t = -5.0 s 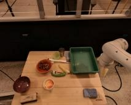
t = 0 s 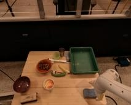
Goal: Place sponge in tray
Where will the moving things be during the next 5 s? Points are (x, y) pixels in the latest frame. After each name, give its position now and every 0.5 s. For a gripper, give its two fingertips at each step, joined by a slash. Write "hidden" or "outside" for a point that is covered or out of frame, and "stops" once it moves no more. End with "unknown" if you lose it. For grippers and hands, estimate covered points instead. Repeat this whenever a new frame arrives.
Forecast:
robot's right gripper: (99, 99)/(90, 83) (99, 100)/(90, 85) (99, 100)/(90, 85) (100, 101)/(91, 85) stops

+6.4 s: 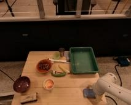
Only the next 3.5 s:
blue sponge: (90, 93) (91, 92) (91, 91) (92, 90) (92, 89) (92, 88) (93, 87) (93, 86)
robot's right gripper: (97, 101)/(89, 86) (94, 97)/(90, 91) (92, 94)/(92, 93) (92, 94)/(92, 93) (93, 93)/(92, 92) (93, 92)/(93, 91) (94, 89)/(94, 88) (95, 85)/(95, 84)

